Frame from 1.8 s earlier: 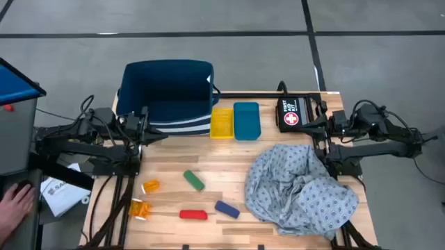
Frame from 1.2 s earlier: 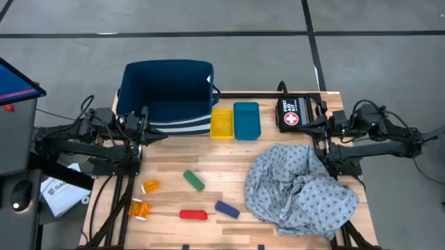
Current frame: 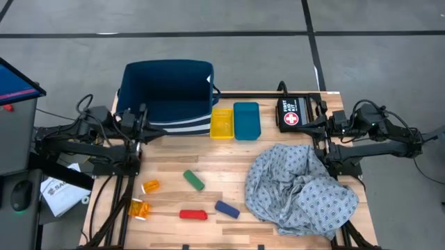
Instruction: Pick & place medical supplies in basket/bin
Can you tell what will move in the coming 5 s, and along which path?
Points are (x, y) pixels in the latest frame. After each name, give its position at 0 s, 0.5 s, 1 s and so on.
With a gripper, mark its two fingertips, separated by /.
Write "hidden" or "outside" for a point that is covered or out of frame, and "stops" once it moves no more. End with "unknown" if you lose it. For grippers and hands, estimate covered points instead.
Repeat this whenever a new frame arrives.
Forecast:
orange pill bottle with white cap: (150, 186) (150, 186) (150, 186) (150, 186) (150, 186) (150, 186) (150, 186) (150, 186) hidden (156, 187) (169, 186)
robot's left gripper: (169, 132)/(169, 132) (167, 124)/(167, 124) (184, 123)/(184, 123) (194, 128)/(194, 128) (187, 119)/(179, 129) (157, 194)/(155, 202) (139, 208)/(140, 224) (148, 196)/(152, 215) (147, 181)/(151, 198) (146, 177)/(150, 193) (149, 181)/(151, 190)
robot's right gripper: (297, 129)/(297, 128) (297, 129)/(297, 128) (307, 118)/(306, 118) (318, 110)/(318, 110) (323, 110)/(320, 106) (326, 109)/(321, 104) (334, 107)/(326, 100) (340, 106)/(330, 98) stops

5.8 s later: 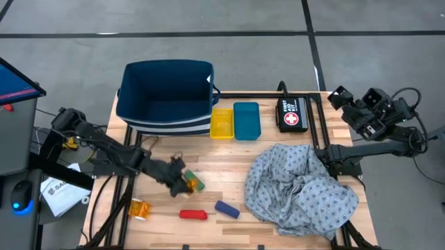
orange pill bottle with white cap: (190, 186) (215, 181) (238, 172) (246, 159) (245, 144) (238, 133) (226, 128) (224, 124) (222, 121) stops
robot's left gripper: (193, 187)/(194, 190) (214, 178)/(215, 182) (245, 177)/(246, 183) (245, 153)/(247, 161) (245, 139)/(246, 148) (236, 127)/(237, 133) (223, 122)/(225, 128) (221, 124)/(223, 131) (220, 120)/(222, 130) (227, 149)/(227, 162) (167, 197)/(170, 209)
robot's right gripper: (342, 107)/(333, 97) (342, 111)/(332, 102) (346, 114)/(334, 105) (349, 117)/(336, 108) (348, 118)/(336, 108) (348, 118)/(336, 108) (347, 118)/(336, 109) (347, 118)/(335, 109) (346, 119)/(334, 110) (346, 119)/(334, 109) (351, 117)/(339, 107)

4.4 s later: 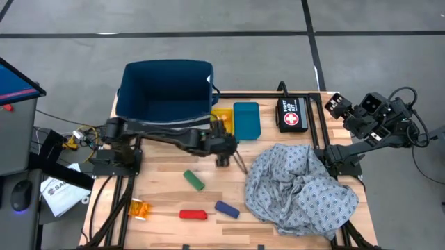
orange pill bottle with white cap: (143, 211) (143, 211) (143, 211) hidden (143, 211) (143, 211) (147, 214) (149, 215) (163, 208) (191, 186) (220, 163)
robot's left gripper: (229, 137)/(230, 148) (178, 189)/(177, 201) (149, 201)/(162, 208) (137, 211)/(150, 216) (136, 209)/(149, 214) (139, 210)/(152, 215) (143, 213)/(155, 217) (148, 215)/(155, 218) (162, 211)/(169, 214) (195, 176)/(199, 178) (224, 158)/(226, 164)
robot's right gripper: (346, 119)/(334, 110) (349, 118)/(337, 108) (352, 116)/(339, 106) (350, 116)/(337, 106) (351, 115)/(338, 105) (351, 115)/(339, 105) (351, 115)/(339, 105) (351, 115)/(339, 105) (352, 114)/(339, 104) (352, 115)/(339, 105) (356, 113)/(343, 103)

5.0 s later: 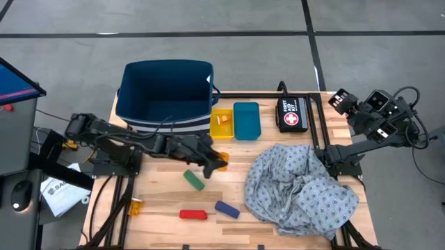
orange pill bottle with white cap: (222, 162) (238, 152) (243, 145) hidden hidden hidden (222, 127) stops
robot's left gripper: (226, 158)/(228, 163) (246, 150)/(249, 158) (246, 143)/(247, 151) (235, 123)/(237, 131) (229, 121)/(230, 128) (224, 125)/(225, 133) (223, 120)/(224, 130) (228, 139)/(230, 150) (178, 179)/(180, 188) (138, 197)/(147, 205) (131, 208)/(142, 213)
robot's right gripper: (356, 113)/(343, 103) (358, 112)/(344, 103) (357, 113)/(344, 103) (351, 114)/(338, 104) (350, 114)/(338, 104) (342, 118)/(330, 107) (341, 118)/(329, 108) (341, 120)/(328, 110) (339, 125)/(327, 114) (343, 128)/(330, 118) (343, 128)/(330, 118)

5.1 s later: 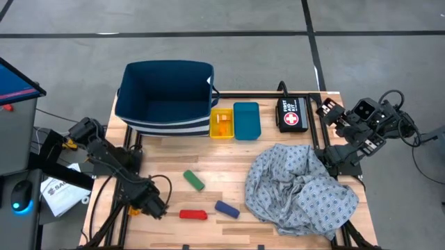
orange pill bottle with white cap: (135, 207) (139, 206) (150, 207) (157, 201) (164, 193) (171, 186) (192, 181) (214, 176) (237, 170) (249, 153) (245, 130)
robot's left gripper: (128, 207)/(140, 211) (132, 208)/(143, 212) (145, 207)/(156, 211) (150, 203)/(161, 207) (157, 198)/(165, 201) (170, 182)/(178, 184) (200, 167)/(204, 168) (221, 168)/(224, 171) (240, 163)/(244, 168) (251, 145)/(255, 152) (247, 121)/(251, 130)

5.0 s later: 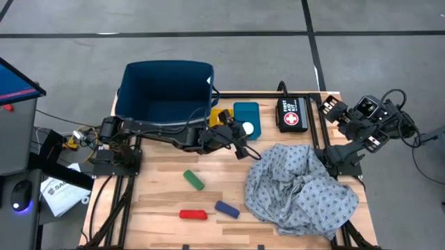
orange pill bottle with white cap: (245, 130) hidden hidden hidden (222, 124) stops
robot's left gripper: (248, 122)/(252, 131) (241, 123)/(242, 130) (228, 115)/(231, 122) (224, 115)/(228, 123) (235, 125)/(240, 136) (225, 148)/(226, 159) (194, 176)/(191, 187) (200, 179)/(194, 191) (199, 184)/(194, 197) (194, 181)/(187, 191) (194, 177)/(188, 186)
robot's right gripper: (347, 123)/(334, 113) (346, 123)/(333, 113) (344, 124)/(330, 113) (344, 124)/(330, 114) (343, 125)/(329, 115) (338, 129)/(325, 118) (338, 131)/(325, 120) (340, 129)/(327, 119) (338, 130)/(325, 120) (337, 131)/(324, 120) (334, 132)/(321, 122)

